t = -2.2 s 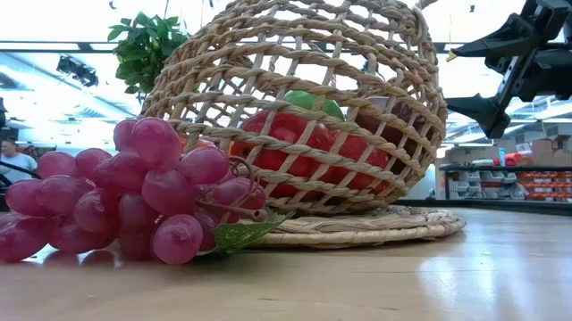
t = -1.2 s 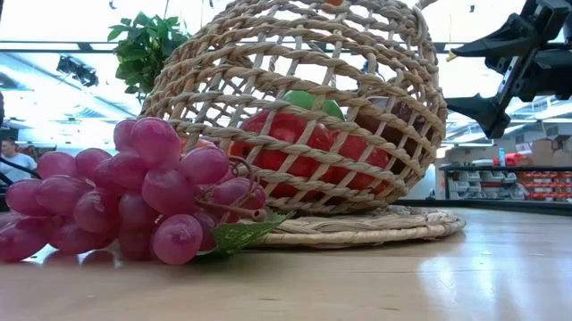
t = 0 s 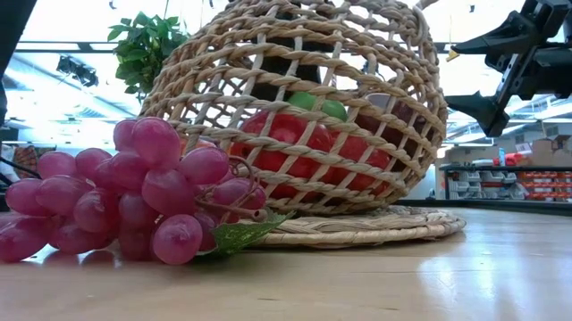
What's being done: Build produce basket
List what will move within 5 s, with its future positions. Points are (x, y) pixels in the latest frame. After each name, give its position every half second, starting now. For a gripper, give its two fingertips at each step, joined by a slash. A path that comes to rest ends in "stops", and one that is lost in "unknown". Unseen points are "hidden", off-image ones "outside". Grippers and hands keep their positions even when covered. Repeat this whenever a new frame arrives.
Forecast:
bunch of purple grapes: (132, 194) (132, 194) (132, 194) (132, 194) (132, 194) (132, 194) (132, 194) (145, 188) (150, 198) (146, 199) (124, 184)
robot's left gripper: (319, 100)/(306, 123) (321, 79)/(318, 105) outside outside outside (90, 14)/outside (151, 93)/outside (174, 157)/(65, 192) (186, 171)/(121, 194) (151, 177)/(116, 187) (132, 163)/(108, 167)

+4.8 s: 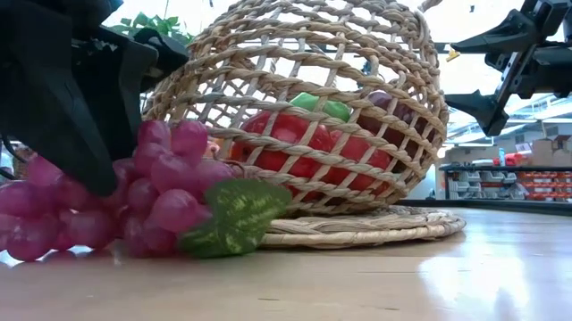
bunch of purple grapes: (136, 198) (105, 164) (121, 20) hidden hidden hidden hidden hidden hidden (313, 76) (284, 124)
robot's left gripper: (139, 172)/(110, 178) (118, 116)/(97, 115) outside outside outside outside outside outside outside (314, 53)/(316, 51) (320, 23)/(333, 7)

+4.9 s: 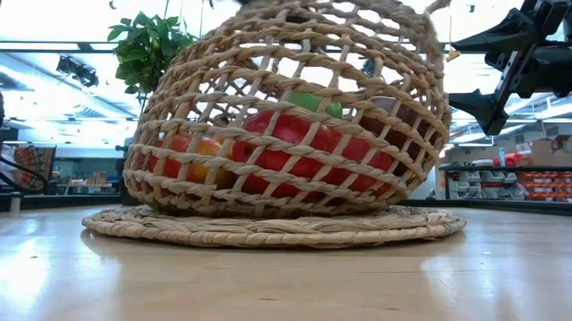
robot's left gripper: (314, 50)/(323, 41) outside outside outside (139, 10)/(139, 9) (144, 68)/(144, 64) stops

